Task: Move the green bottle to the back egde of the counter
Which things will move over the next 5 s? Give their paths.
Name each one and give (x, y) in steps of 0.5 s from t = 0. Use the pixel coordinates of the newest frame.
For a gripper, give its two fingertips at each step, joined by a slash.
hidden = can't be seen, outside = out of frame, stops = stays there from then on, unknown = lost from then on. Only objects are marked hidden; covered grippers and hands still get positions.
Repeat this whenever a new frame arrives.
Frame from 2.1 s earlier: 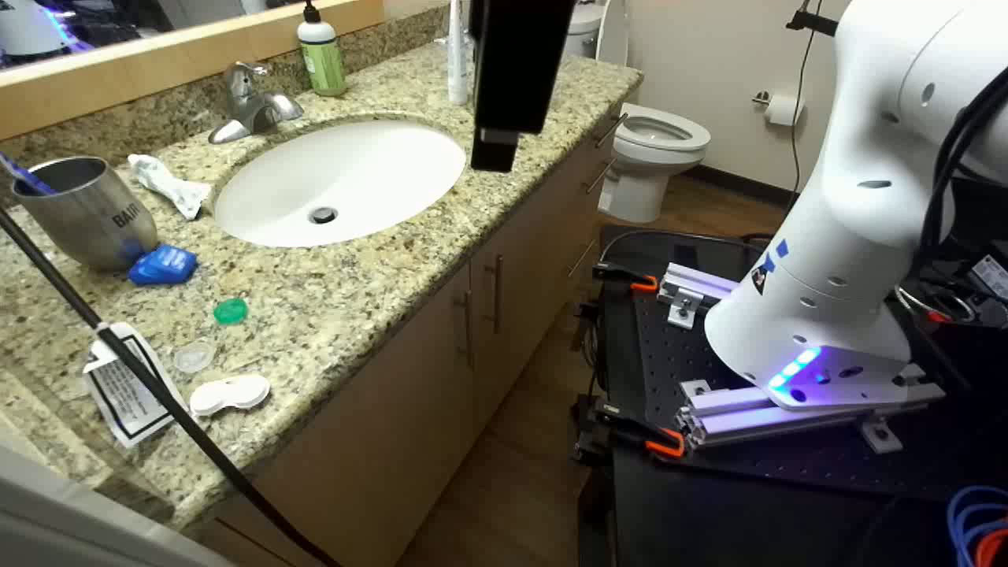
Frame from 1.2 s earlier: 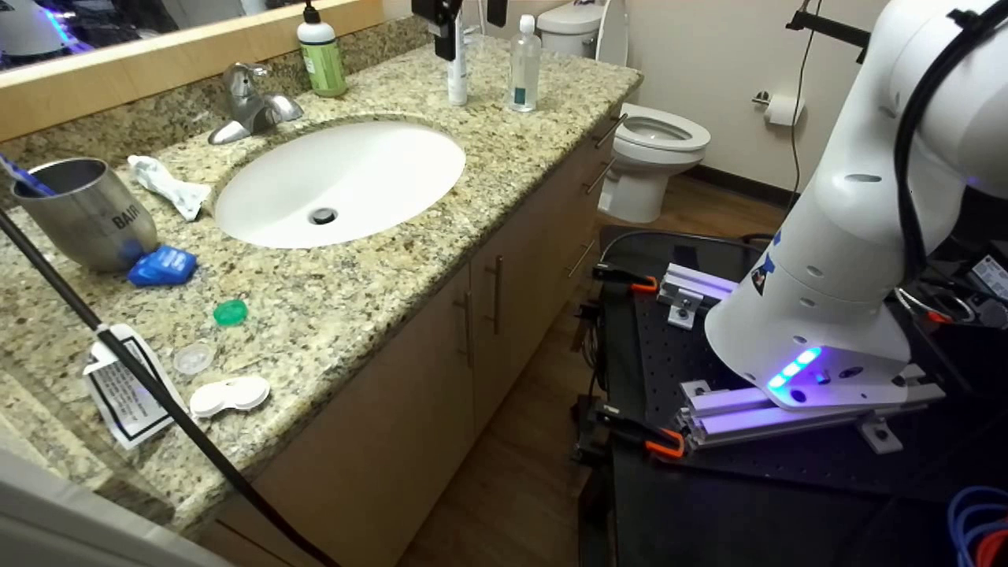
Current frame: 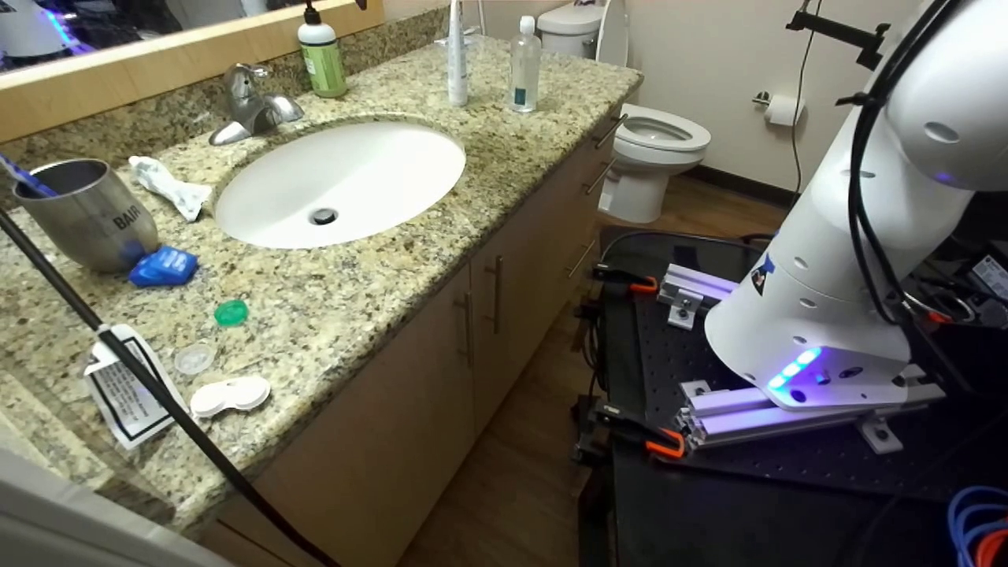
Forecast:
gripper: outside outside outside outside (348, 1)/(308, 26) (339, 5)/(296, 25) (338, 8)/(294, 26) outside outside/(297, 2) outside/(297, 5) outside

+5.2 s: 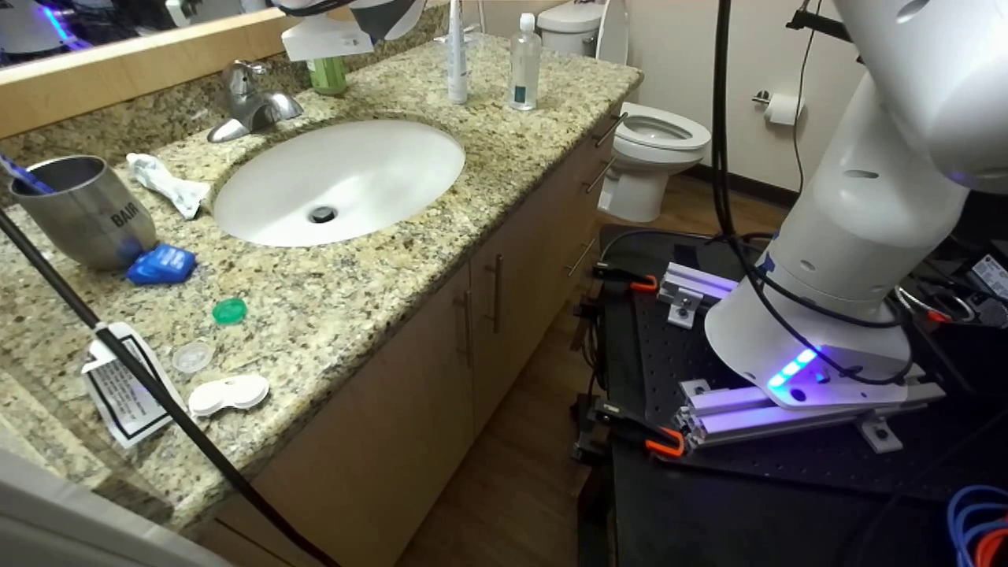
green soap pump bottle: (321, 57) (330, 52) (338, 47) (358, 54) (402, 85) (424, 58) (446, 30) (467, 5) (485, 4) (500, 14) (510, 55)
gripper: outside/(304, 2) outside/(313, 0) (320, 1)/(313, 2) outside (368, 34)/(363, 37) (397, 66)/(393, 71) outside outside outside outside (491, 10)/(485, 12)

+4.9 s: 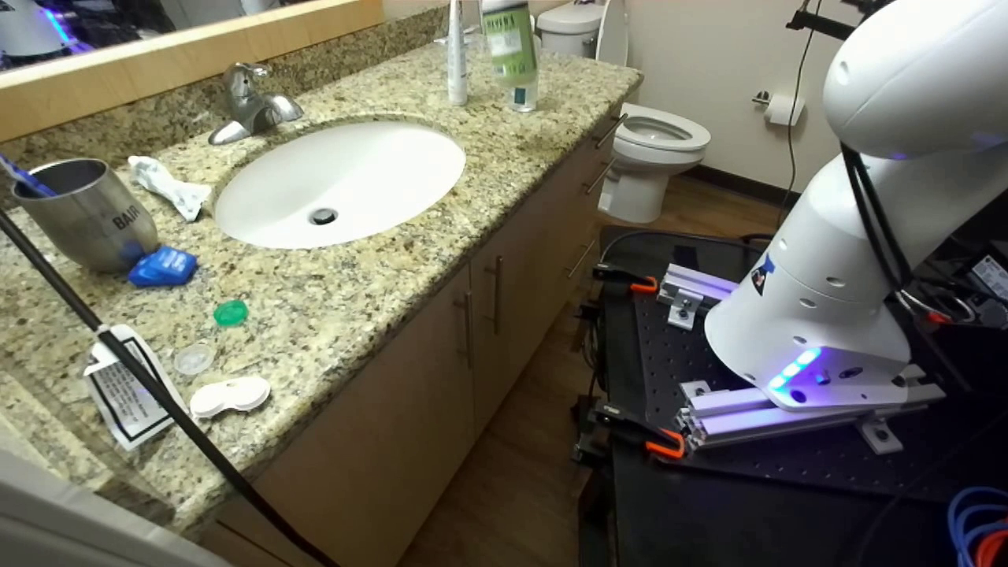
green soap pump bottle: (509, 38) (507, 65) (504, 22) (509, 25) (516, 36) (516, 49) (496, 20) (508, 40) (499, 36) (488, 31) (480, 27)
gripper: outside (489, 9)/(482, 11) outside outside outside outside outside outside outside outside outside

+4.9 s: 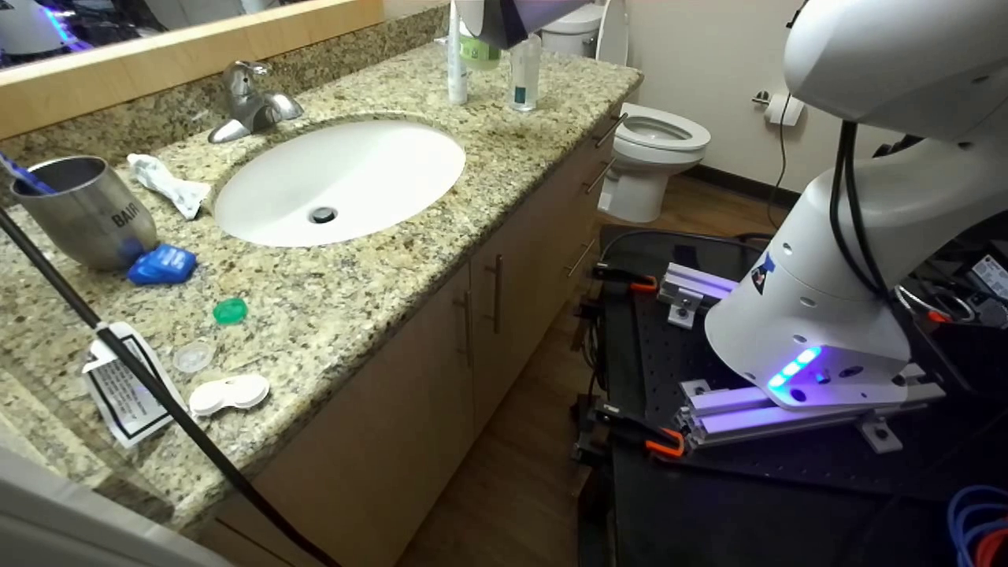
gripper: outside outside outside outside (516, 6)/(508, 6) (507, 25)/(498, 26) (505, 27)/(496, 28) (508, 16)/(500, 18) (508, 28)/(500, 29) (507, 36)/(498, 36) (523, 52)/(494, 57)

